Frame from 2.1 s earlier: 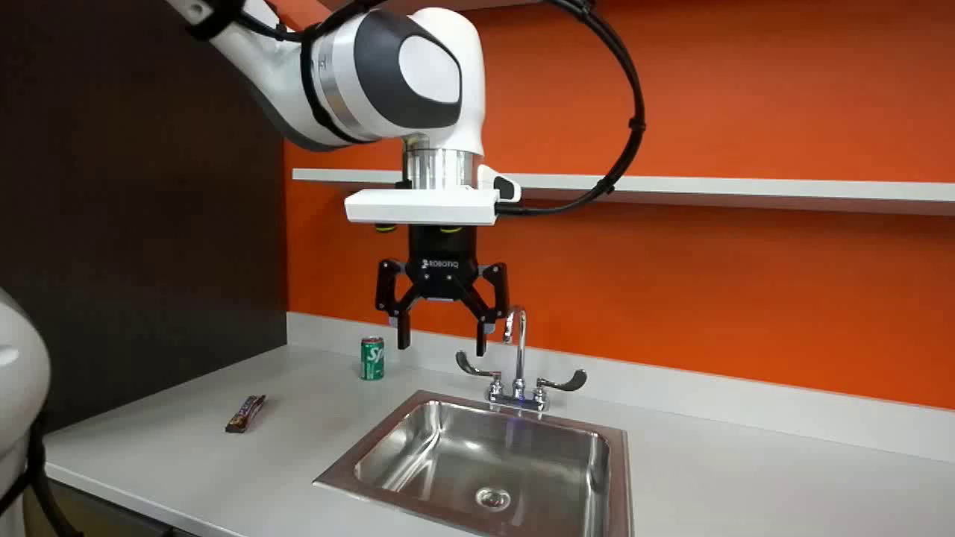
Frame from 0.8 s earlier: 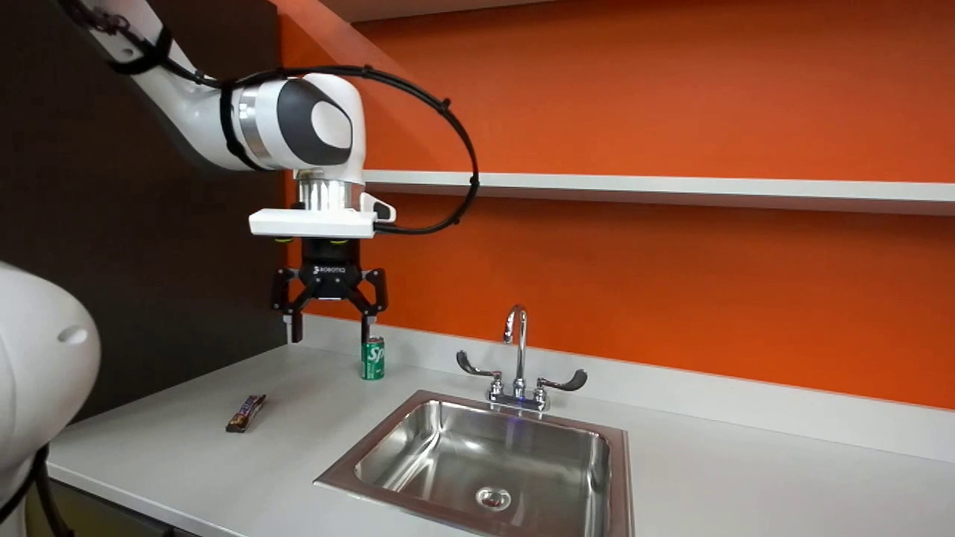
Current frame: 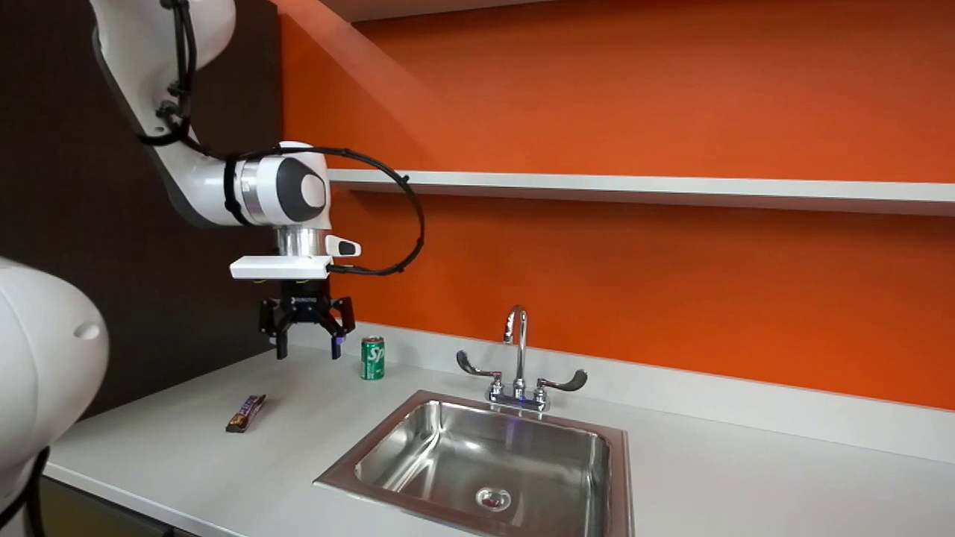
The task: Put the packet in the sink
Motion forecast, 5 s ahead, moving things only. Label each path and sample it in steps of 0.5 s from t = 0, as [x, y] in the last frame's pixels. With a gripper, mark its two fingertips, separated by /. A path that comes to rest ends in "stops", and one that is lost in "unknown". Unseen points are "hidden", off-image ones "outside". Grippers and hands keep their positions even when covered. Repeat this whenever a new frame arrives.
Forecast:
gripper: [337, 357]/[286, 358] [305, 374]/[255, 375] [285, 382]/[235, 384] [276, 393]/[227, 395] [266, 396]/[217, 398] [262, 401]/[213, 403] [264, 404]/[215, 406] [266, 406]/[218, 407] [270, 407]/[223, 409] [271, 409]/[226, 411] [260, 416]/[241, 416]

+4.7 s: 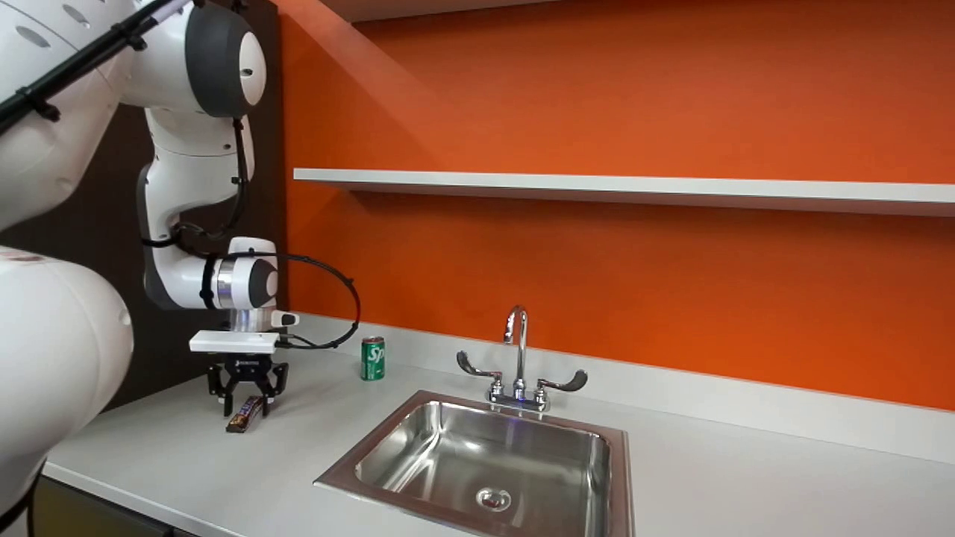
brown candy bar packet: [246, 413] [248, 413] [260, 405] [286, 391] [329, 379] [395, 386] [434, 410] [442, 437] [441, 459] [438, 480] [443, 489]
gripper: [267, 412]/[231, 413] [256, 416]/[246, 417] [263, 413]/[254, 413] [292, 389]/[284, 389] [333, 379]/[325, 379] [404, 389]/[396, 388] [445, 414]/[437, 412] [450, 443]/[442, 441] [443, 470]/[435, 467] [438, 494]/[430, 491] [442, 501]/[432, 497]

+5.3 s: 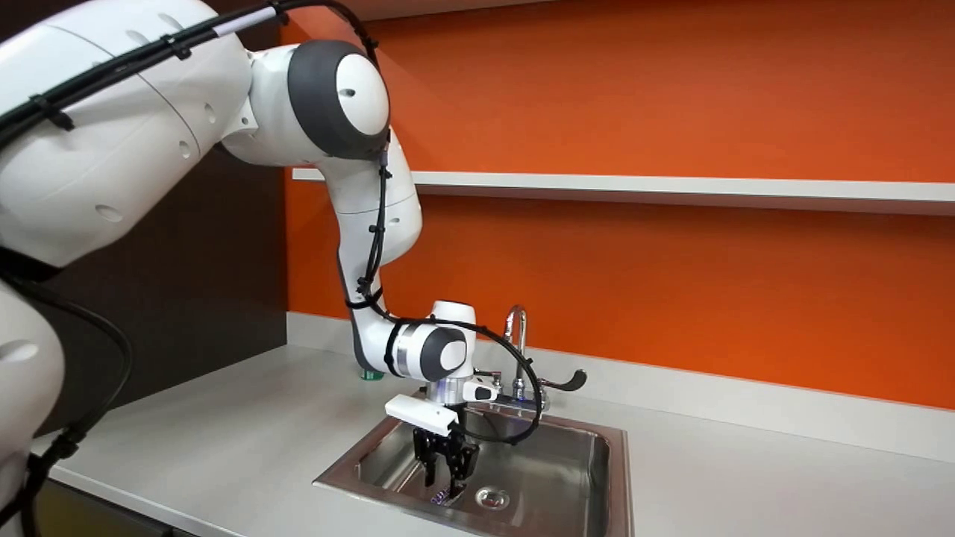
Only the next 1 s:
gripper: [454, 496]/[431, 487] [473, 465]/[436, 451] [462, 459]/[422, 444]

